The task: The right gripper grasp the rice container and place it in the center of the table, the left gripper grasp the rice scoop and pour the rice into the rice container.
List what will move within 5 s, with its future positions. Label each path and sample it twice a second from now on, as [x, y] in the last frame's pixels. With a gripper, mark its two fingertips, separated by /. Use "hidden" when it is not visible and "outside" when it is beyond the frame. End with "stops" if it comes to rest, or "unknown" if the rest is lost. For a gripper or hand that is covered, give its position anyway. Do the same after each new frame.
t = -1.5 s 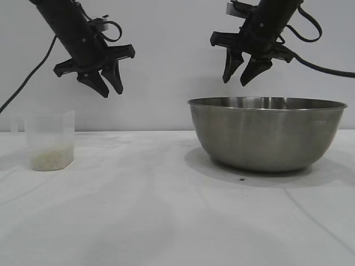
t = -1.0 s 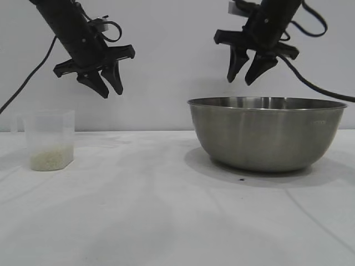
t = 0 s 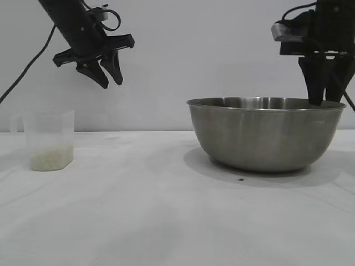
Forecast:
stainless steel bowl: [266, 133] [245, 137] [225, 140] [204, 144] stops
left gripper: [106, 88]/[120, 85] [105, 78]/[119, 75] [103, 68]/[118, 65] [102, 59]/[117, 55] [92, 53]/[106, 50] [82, 47]/[97, 44] [72, 39]/[88, 36] [9, 16]/[30, 17] outside [1, 121]/[2, 109] [10, 144]/[11, 129]
right gripper: [316, 105]/[332, 106] [304, 80]/[325, 82] [293, 55]/[319, 57] [281, 30]/[312, 33] outside outside outside outside outside outside outside

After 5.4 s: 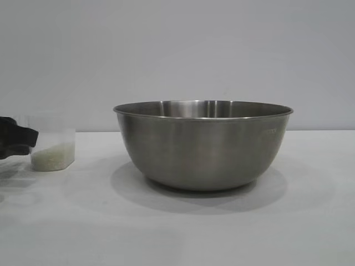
clear plastic measuring cup: [49, 140] [57, 140] [101, 103] [150, 62] [162, 59] [168, 61] [171, 69] [180, 74] [183, 75] [190, 73] [163, 66]
left gripper: [30, 151]/[38, 135] [44, 132]/[54, 122] [93, 87]/[101, 80] [147, 39]/[153, 33] [175, 35]/[179, 29] [192, 37]/[194, 30] [196, 48]/[200, 41] [206, 54]/[211, 48] [210, 55]/[215, 49] [218, 51]/[223, 45] [173, 47]/[181, 40]

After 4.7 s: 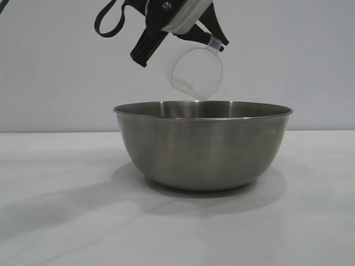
clear plastic measuring cup: [194, 72] [145, 63] [104, 77] [71, 111] [43, 139] [42, 142] stops
left gripper: [223, 50]/[228, 43] [146, 46]/[154, 39] [92, 63]/[101, 54] [59, 96]/[63, 86] [30, 124]/[32, 113] outside outside outside outside outside outside

